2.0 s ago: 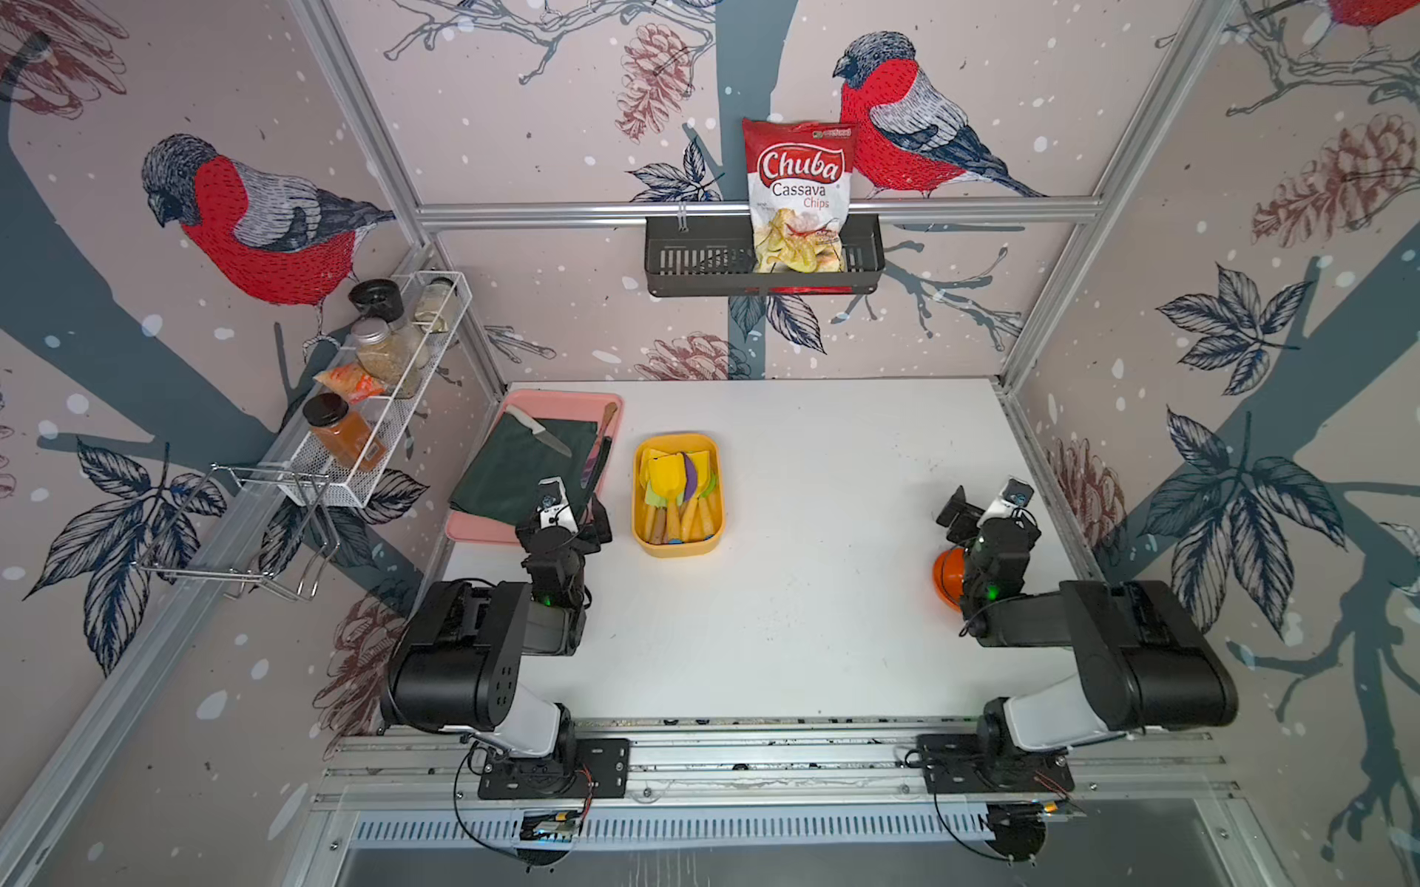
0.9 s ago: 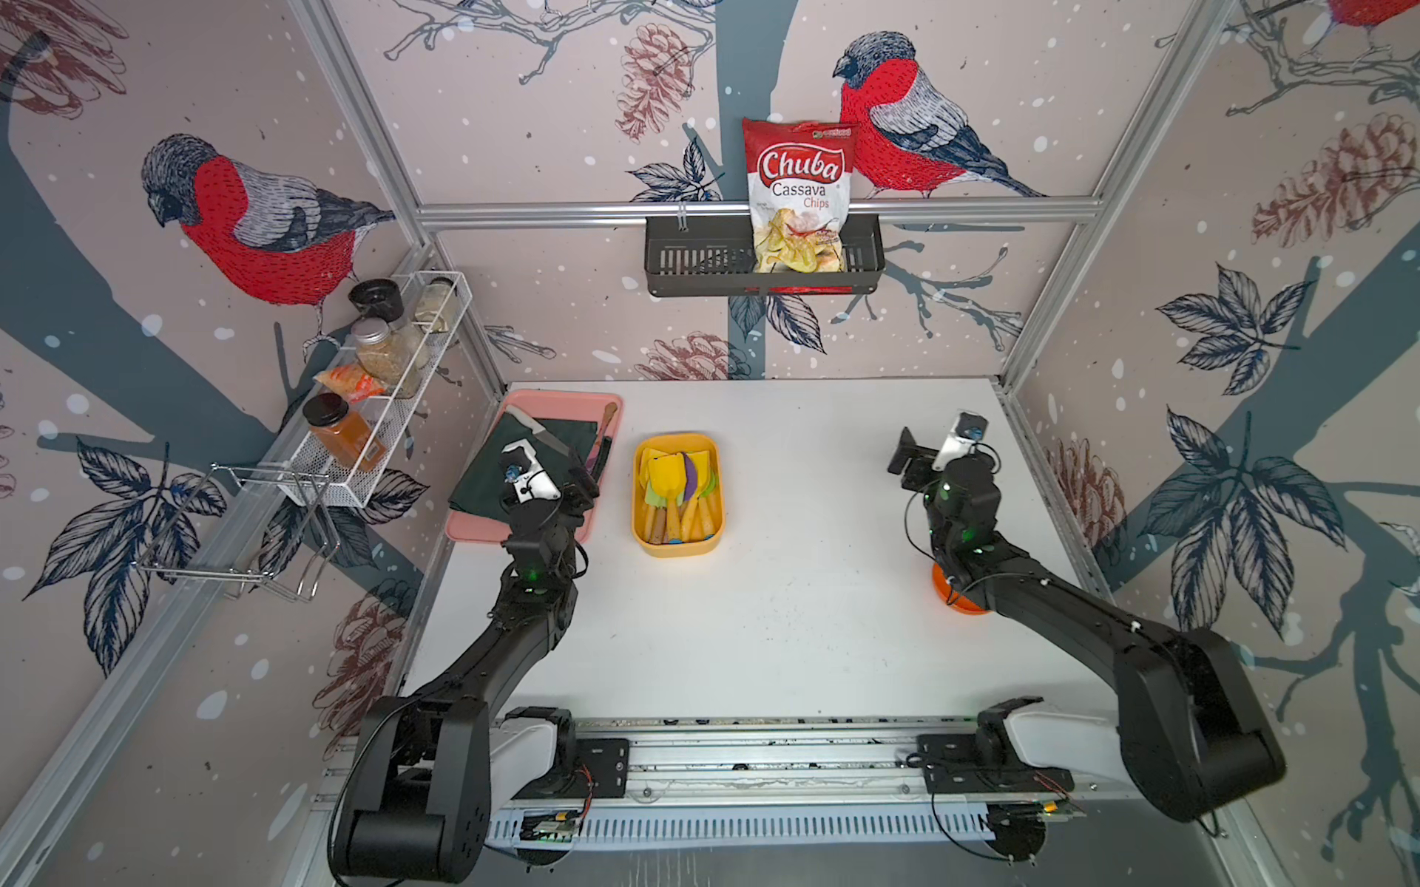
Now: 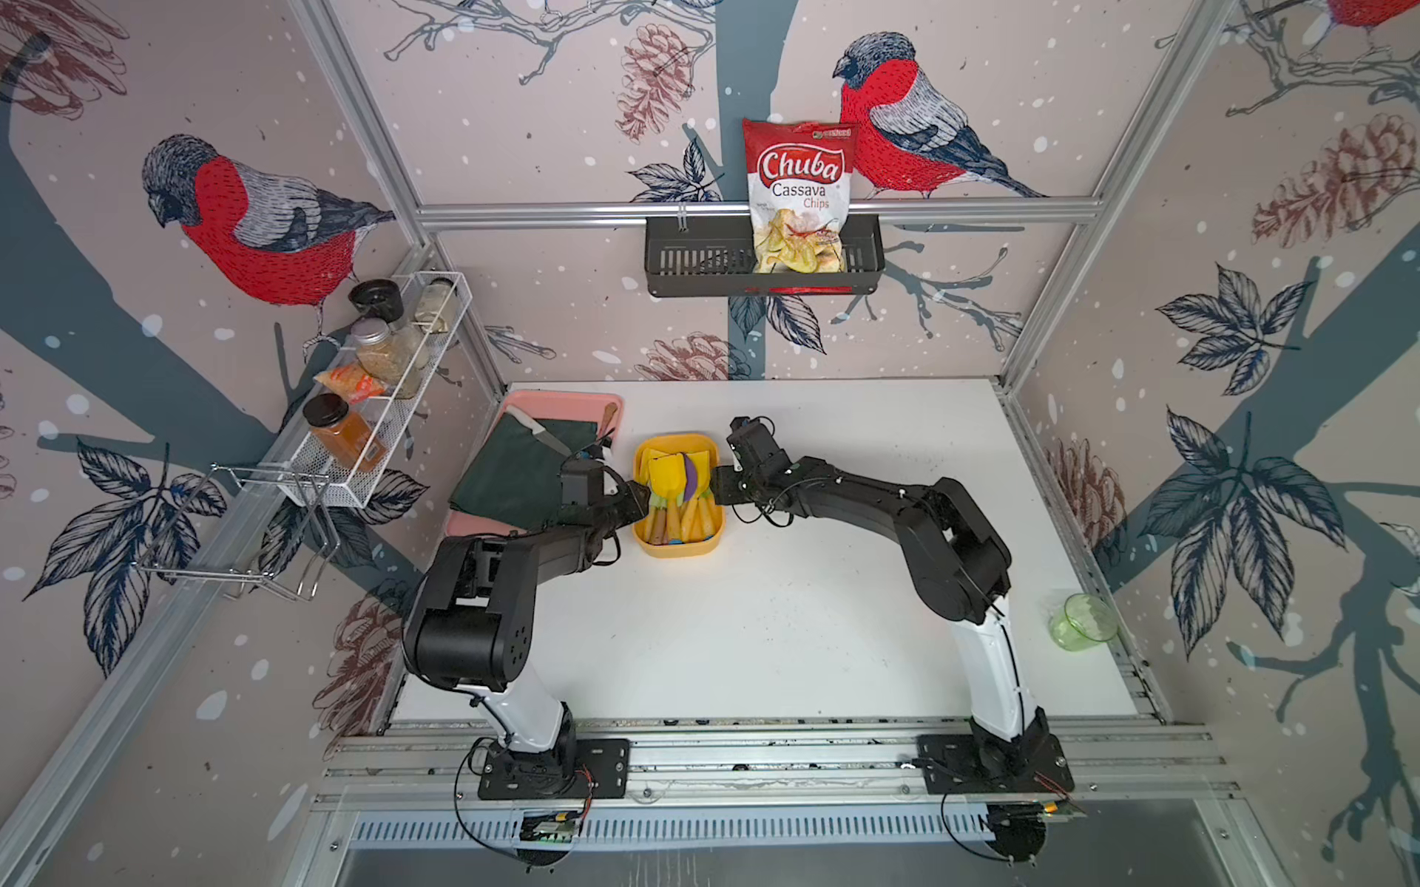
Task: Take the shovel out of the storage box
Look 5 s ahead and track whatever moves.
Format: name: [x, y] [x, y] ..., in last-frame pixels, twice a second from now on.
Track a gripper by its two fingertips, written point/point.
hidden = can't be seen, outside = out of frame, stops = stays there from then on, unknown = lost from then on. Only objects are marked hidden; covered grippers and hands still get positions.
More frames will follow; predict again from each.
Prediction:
yellow shovel with blue handle tip: [670, 488] [679, 490] [683, 490] [684, 490] [685, 490] [686, 490] [684, 490] [683, 481] [681, 466] [683, 447] [683, 447]
robot's left gripper: [634, 497]/[649, 490] [651, 503]/[661, 499] [651, 497]/[662, 493] [646, 495]/[657, 489] [679, 488]/[692, 483] [681, 509]/[693, 506] [684, 513]/[699, 510] [688, 514]/[698, 512] [688, 488]/[696, 484] [694, 465]/[700, 460] [695, 473]/[701, 468]
robot's right gripper: [710, 483]/[739, 480] [727, 501]/[744, 498] [734, 491]/[759, 488] [686, 495]/[710, 490] [755, 492]/[780, 492] [760, 495]/[786, 495] [762, 497]/[788, 497] [758, 496]/[783, 497] [727, 501]/[754, 500] [698, 504]/[722, 501] [692, 502]/[711, 501]

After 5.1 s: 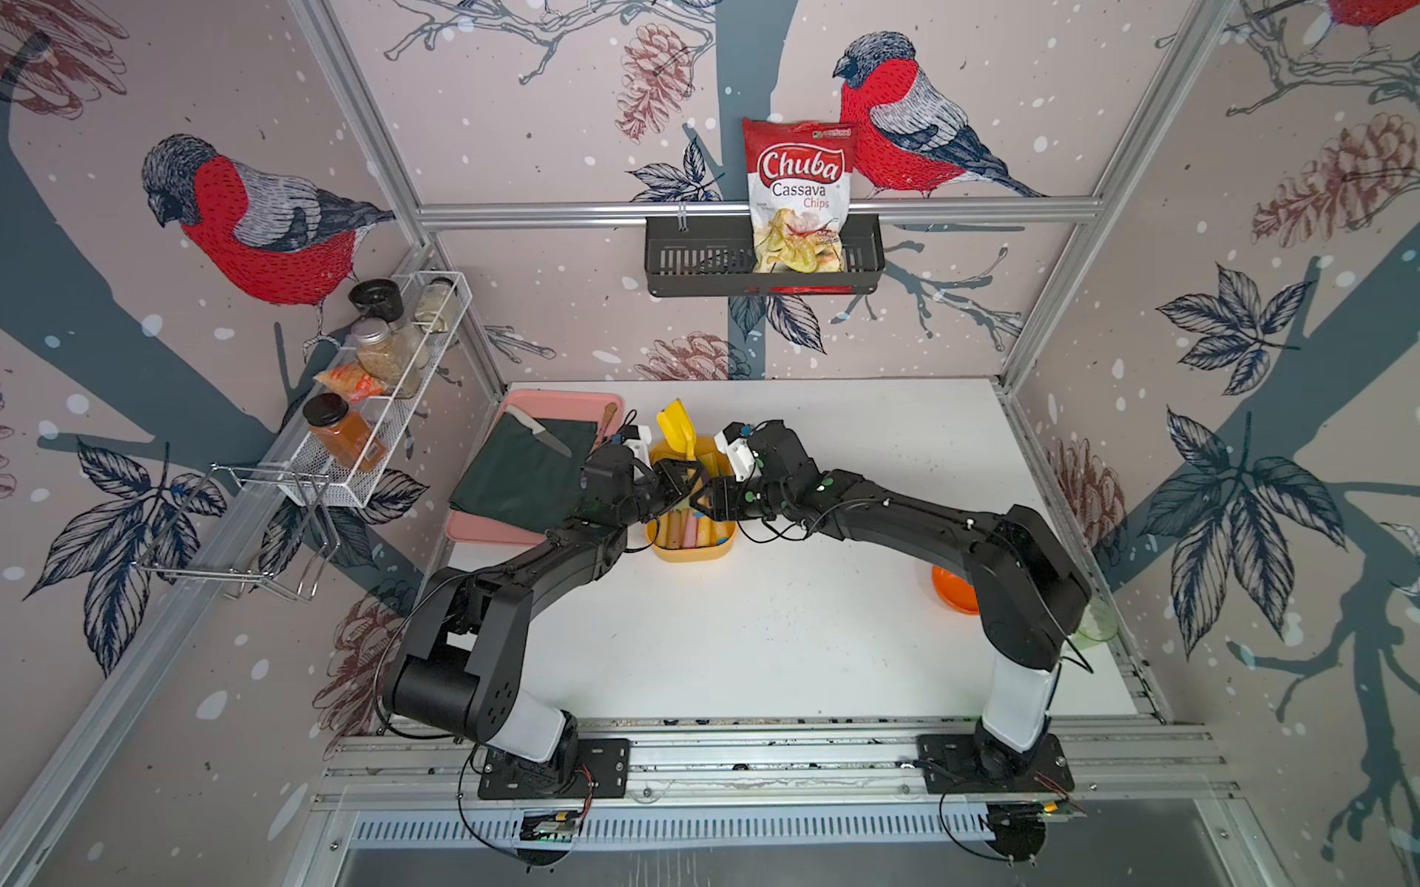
yellow shovel with blue handle tip: [683, 448] [683, 450] [708, 446] [765, 446] [772, 472] [777, 472] [786, 475] stops
robot's left gripper: [695, 472]/[701, 467] [696, 473]/[702, 468] [688, 476]/[707, 459] [665, 474]/[697, 454] [673, 486]/[707, 468] [675, 491]/[709, 474] [676, 492]/[710, 475] [680, 493]/[714, 478] [670, 491]/[704, 484] [667, 519]/[697, 516] [674, 522]/[694, 520]
robot's right gripper: [690, 502]/[708, 501] [691, 502]/[700, 502] [700, 502]/[709, 503] [777, 488]/[786, 492] [773, 508]/[781, 514] [777, 507]/[786, 512] [777, 510]/[790, 516] [786, 512]/[802, 518] [789, 495]/[807, 501] stops

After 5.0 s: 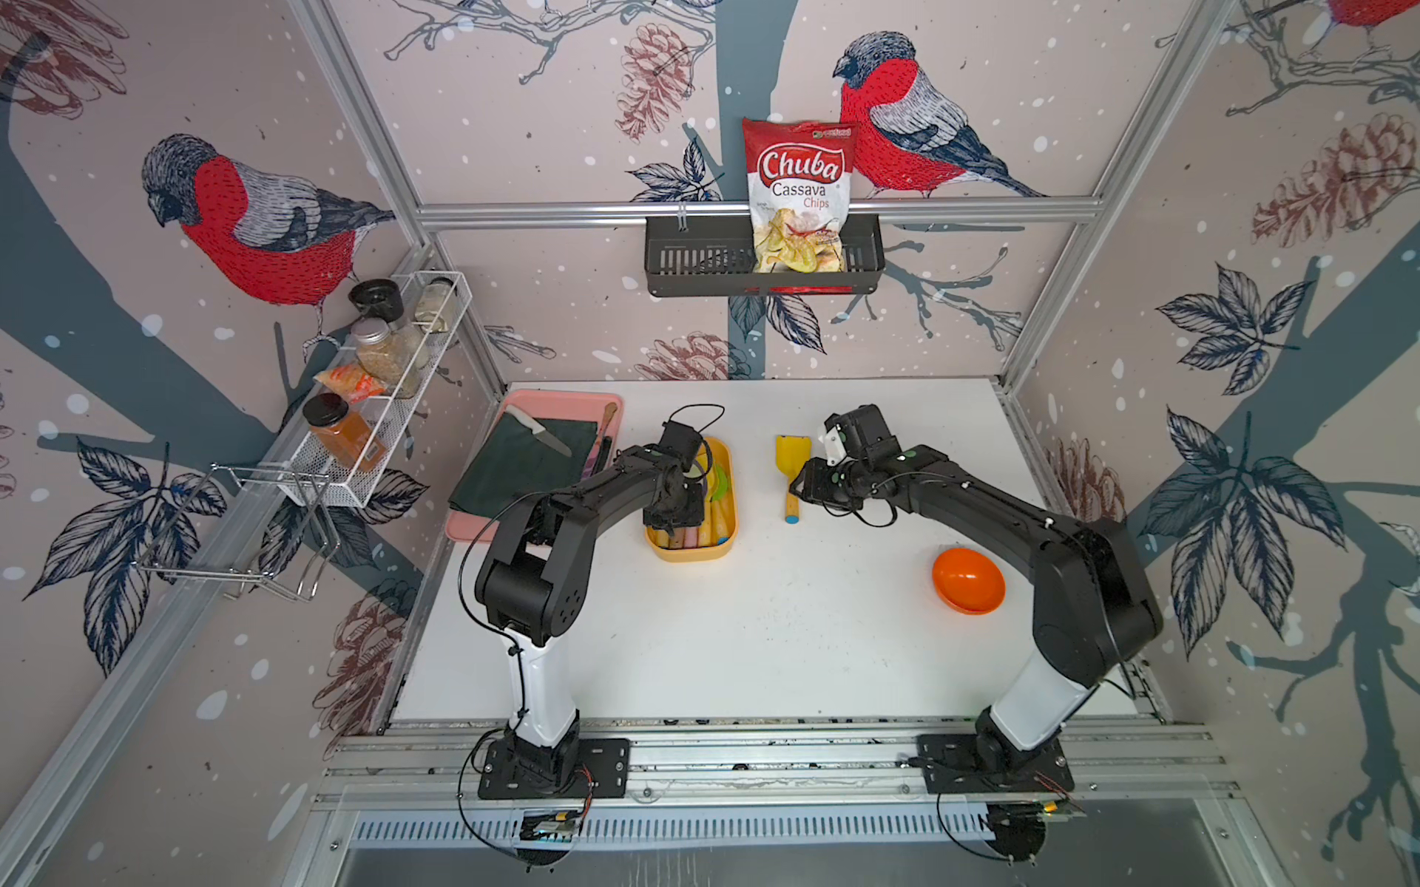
pale green shovel with wooden handle: [677, 508] [681, 497] [681, 465] [689, 454] [692, 455] [774, 462] [857, 471] [845, 481] stops
robot's left gripper: [674, 522]/[694, 520] [683, 516]/[695, 515] [687, 485]/[697, 480] [701, 476]/[708, 470] [704, 477]/[710, 471] [693, 482]/[720, 458] [677, 484]/[714, 466] [673, 496]/[714, 480] [673, 499]/[714, 484] [680, 495]/[720, 487] [679, 522]/[711, 519]
robot's right gripper: [790, 489]/[808, 493] [785, 491]/[803, 495] [716, 500]/[735, 501] [693, 496]/[708, 500] [695, 498]/[701, 500] [763, 480]/[772, 484] [858, 511]/[871, 512] [845, 515]/[858, 514] [838, 515]/[854, 514] [838, 513]/[859, 512] [845, 502]/[867, 502]

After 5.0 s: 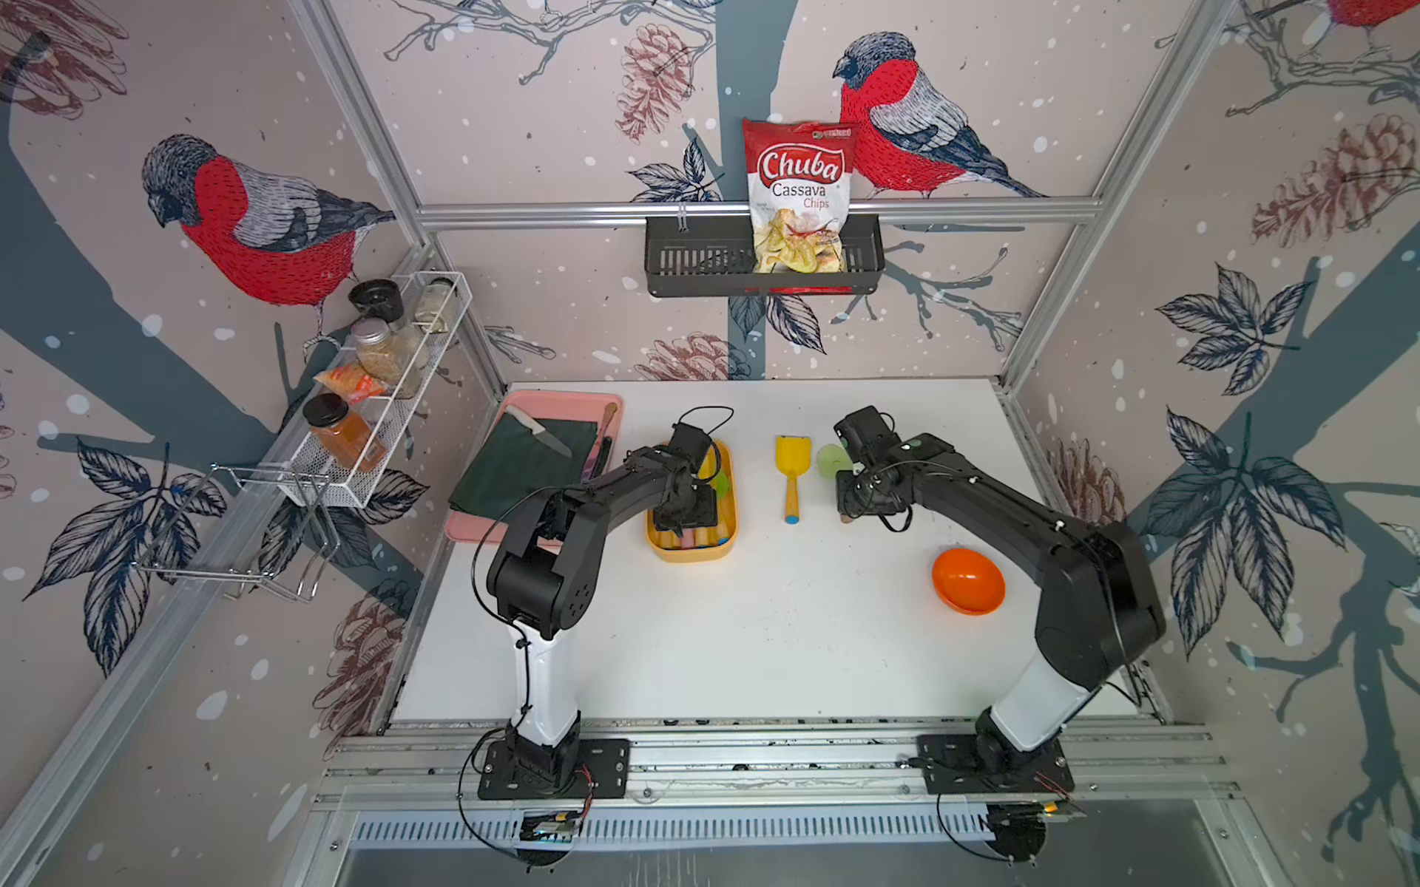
purple shovel with pink handle: [690, 501] [690, 501] [687, 500] [681, 482] [686, 488] [688, 497] [688, 497] [688, 498] [688, 485] [690, 447] [691, 432]
robot's left gripper: [679, 522]/[711, 519] [691, 517]/[707, 515] [693, 515]/[704, 514] [690, 492]/[699, 488] [689, 500]/[699, 496] [690, 510]/[701, 507] [682, 505]/[699, 501] [685, 512]/[696, 511] [686, 497]/[695, 495] [699, 449]/[702, 444] [702, 435]/[700, 430]
robot's right gripper: [845, 502]/[867, 502] [846, 501]/[867, 501] [837, 501]/[859, 501] [812, 494]/[833, 496] [801, 495]/[820, 496] [804, 496]/[823, 497] [803, 497]/[823, 499] [802, 498]/[821, 500] [793, 498]/[812, 500] [735, 476]/[748, 478] [704, 471]/[714, 474]

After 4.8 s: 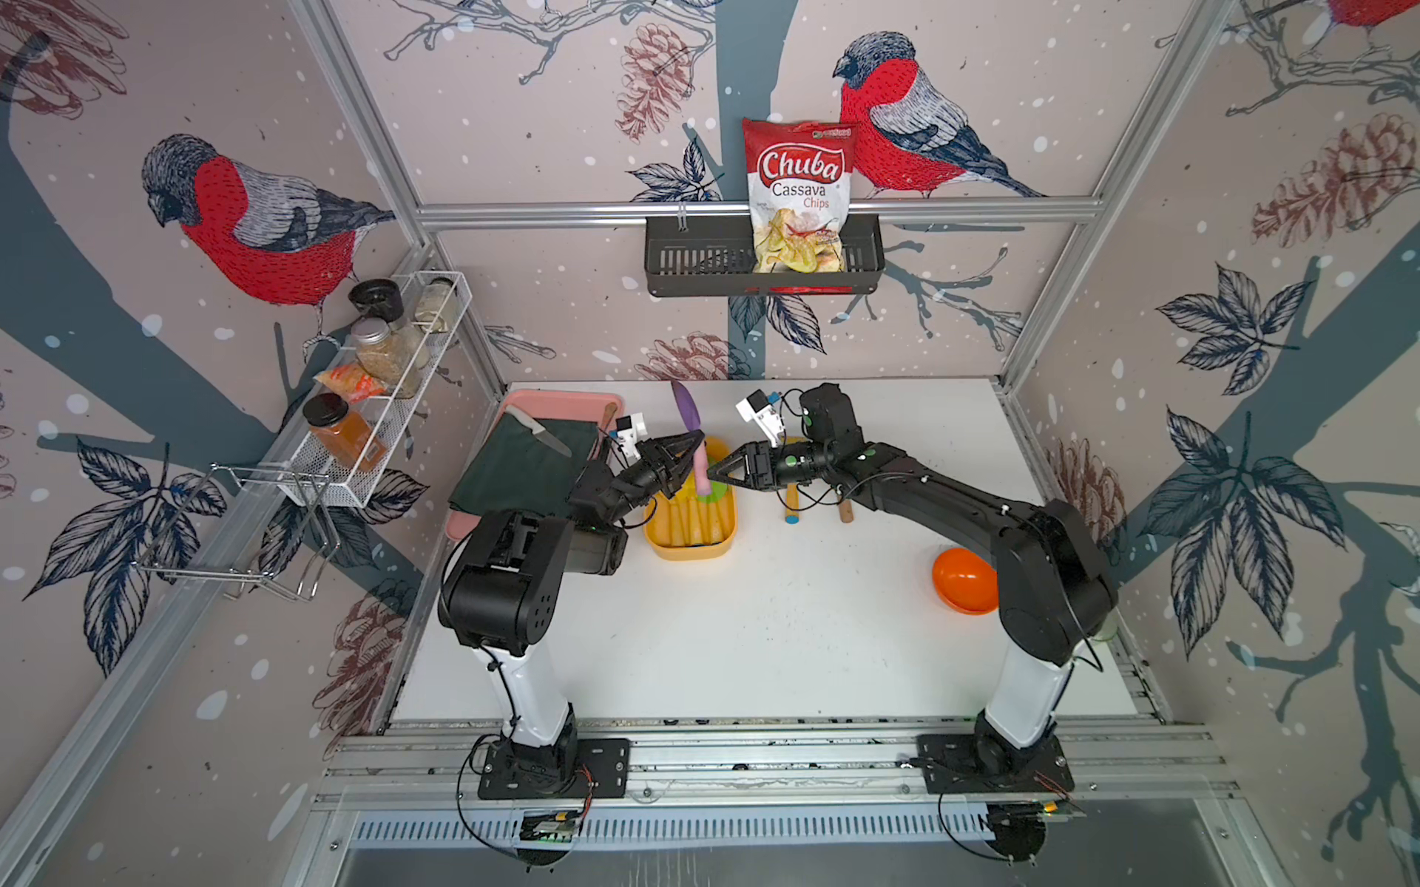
purple shovel with pink handle: [692, 435] [690, 428] [697, 432] [729, 432] [861, 464] [894, 479] [885, 485] stops
robot's left gripper: [703, 439]/[702, 434] [700, 431]/[700, 427] [707, 434]/[708, 431] [706, 445]/[712, 425] [671, 461]/[705, 440] [669, 485]/[711, 468] [669, 491]/[711, 477] [670, 490]/[713, 476] [675, 495]/[718, 482] [682, 507]/[719, 502] [681, 510]/[709, 508]
robot's right gripper: [709, 473]/[720, 475] [696, 467]/[703, 470] [688, 471]/[692, 473] [709, 475]/[713, 477] [856, 491]/[869, 493] [895, 515]/[908, 515] [883, 515]/[896, 515] [881, 516]/[897, 516] [877, 522]/[896, 521] [879, 509]/[900, 509] [876, 505]/[898, 506]

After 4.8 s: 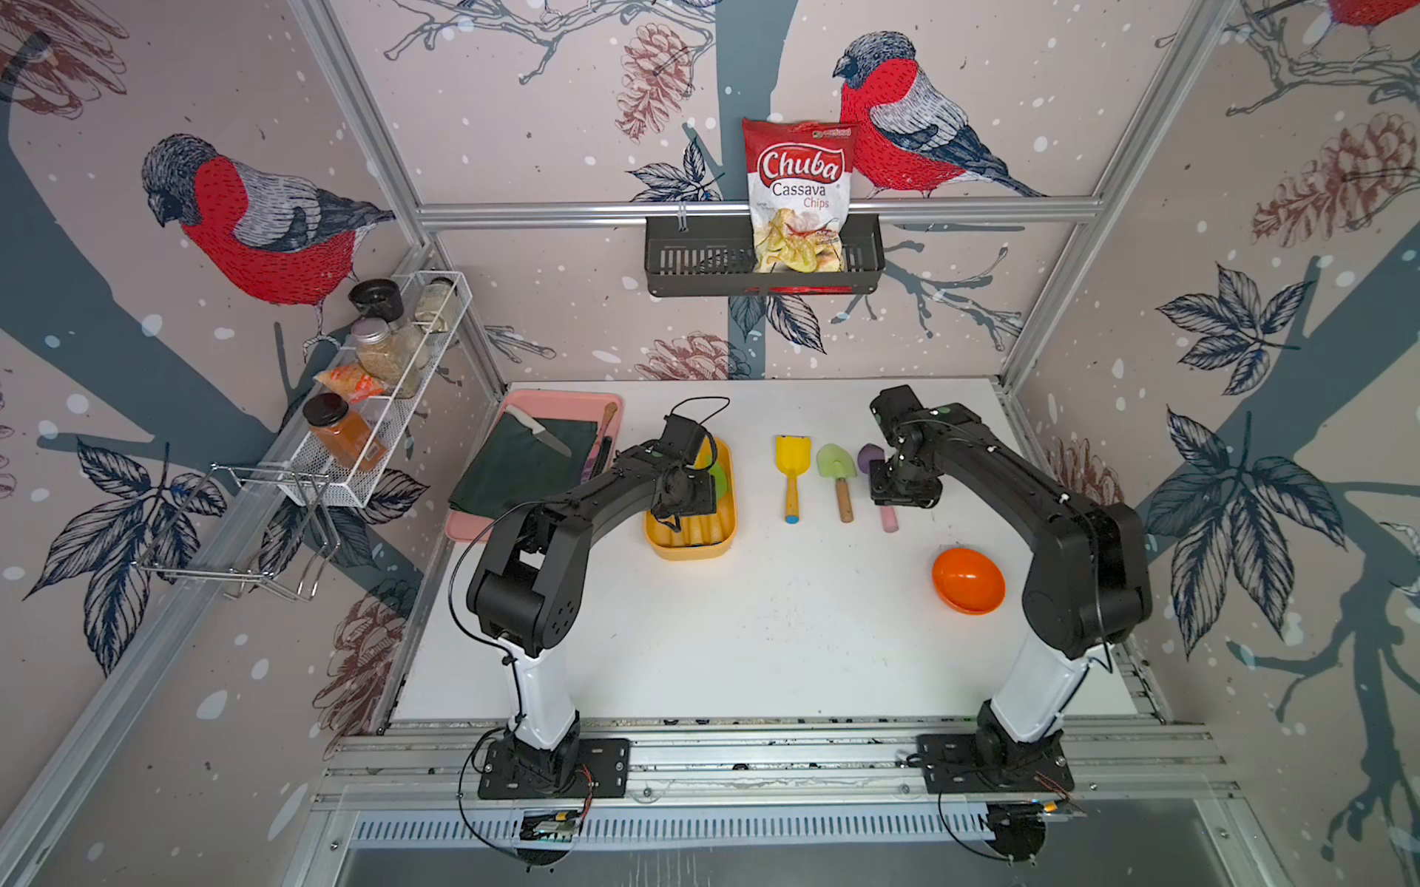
yellow shovel with blue handle tip: [686, 497] [686, 497] [687, 486] [693, 452] [699, 417] [705, 419] [727, 425] [803, 444] [878, 463] [922, 477] [920, 482]
robot's left gripper: [679, 506]/[711, 503] [686, 508]/[704, 507] [693, 502]/[700, 501] [705, 458]/[711, 454] [709, 429]/[711, 426] [709, 433]/[710, 430] [693, 437]/[709, 419] [671, 457]/[705, 438] [669, 469]/[706, 453] stops
robot's right gripper: [879, 502]/[900, 502] [873, 505]/[894, 506] [860, 499]/[881, 499] [768, 478]/[786, 480] [706, 469]/[716, 469] [707, 466]/[709, 467] [739, 452]/[746, 454] [931, 475]/[944, 478] [932, 496]/[946, 497] [922, 510]/[935, 510] [922, 517]/[935, 517]

